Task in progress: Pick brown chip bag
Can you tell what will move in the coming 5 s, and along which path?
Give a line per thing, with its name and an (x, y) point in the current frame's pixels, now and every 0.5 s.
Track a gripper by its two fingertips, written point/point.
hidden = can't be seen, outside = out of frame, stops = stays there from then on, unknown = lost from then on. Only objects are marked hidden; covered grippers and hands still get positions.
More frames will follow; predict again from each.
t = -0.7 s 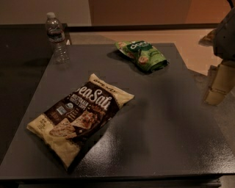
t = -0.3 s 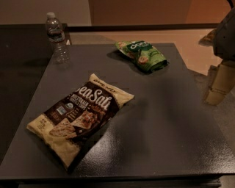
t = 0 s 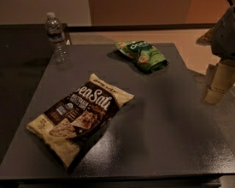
brown chip bag: (79, 117) (79, 117) (79, 117) (79, 117) (79, 117) (79, 116) (79, 115) (80, 112) (84, 104) (83, 91) (82, 71)
robot gripper with tan fingers: (208, 104)/(198, 42) (185, 105)/(172, 41) (161, 109)/(141, 46) (137, 114)/(111, 57) (117, 119)/(87, 70) (111, 119)/(84, 79) (105, 120)/(81, 89) (99, 116)/(81, 95) (95, 104)/(89, 96) (97, 89)/(91, 82) (99, 70)/(93, 63)

